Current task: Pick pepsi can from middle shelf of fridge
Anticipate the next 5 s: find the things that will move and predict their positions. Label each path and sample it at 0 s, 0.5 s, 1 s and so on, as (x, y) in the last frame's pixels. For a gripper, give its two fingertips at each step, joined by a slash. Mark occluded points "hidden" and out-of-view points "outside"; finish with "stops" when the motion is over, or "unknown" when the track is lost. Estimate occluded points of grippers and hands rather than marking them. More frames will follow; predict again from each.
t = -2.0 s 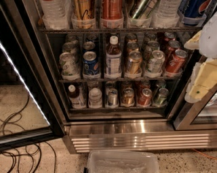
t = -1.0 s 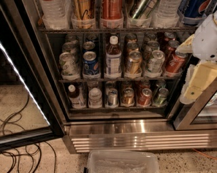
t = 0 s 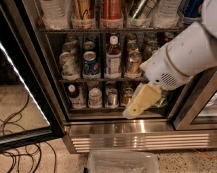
robot gripper: (126, 117)/(140, 67) (104, 111)/(123, 63) (102, 110)/(122, 63) (92, 110)/(117, 73) (86, 108)/(116, 77) (83, 106)/(116, 77) (80, 105)/(115, 77) (76, 101)/(114, 77) (73, 98)/(113, 76) (72, 98)/(112, 76) (71, 97)/(111, 77)

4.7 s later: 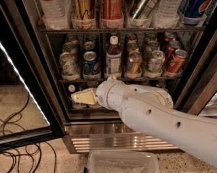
robot gripper: (72, 97)/(112, 76) (70, 97)/(111, 77) (69, 97)/(110, 77) (65, 95)/(107, 76) (59, 90)/(103, 72) (56, 89)/(101, 71) (56, 86)/(101, 70) (58, 83)/(102, 70) (64, 78)/(104, 69) (67, 78)/(104, 69) (71, 77)/(104, 68)

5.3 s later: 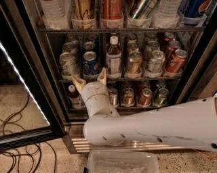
blue pepsi can: (91, 64) (91, 64) (91, 64) (91, 64) (91, 64) (91, 64) (92, 64) (93, 60) (96, 59) (100, 59) (101, 58)
tea bottle with white cap: (113, 58) (114, 58) (114, 58) (114, 58) (114, 58) (114, 58) (114, 58) (115, 58) (118, 57) (121, 56) (122, 56)
blue pepsi can: (90, 53) (90, 53) (90, 53) (90, 53) (90, 53) (90, 53) (90, 53) (90, 55) (90, 58) (89, 61) (89, 63)
robot gripper: (72, 76)/(104, 68) (76, 67)/(104, 61) (77, 64)/(104, 58) (78, 64)/(103, 58) (81, 64)/(101, 60) (81, 63)/(101, 60) (82, 63)/(101, 60) (83, 60)/(102, 56) (86, 60)/(106, 56) (89, 61)/(109, 55) (91, 60)/(111, 55)

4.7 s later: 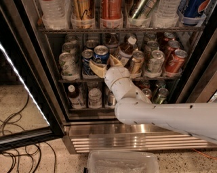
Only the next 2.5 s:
blue pepsi can: (101, 58) (101, 58) (99, 58) (97, 62) (96, 68) (95, 75)
robot gripper: (91, 61)/(111, 55) (91, 60)/(111, 55) (89, 60)/(109, 55) (86, 64)/(107, 59) (85, 70)/(107, 64) (84, 76)/(107, 71)

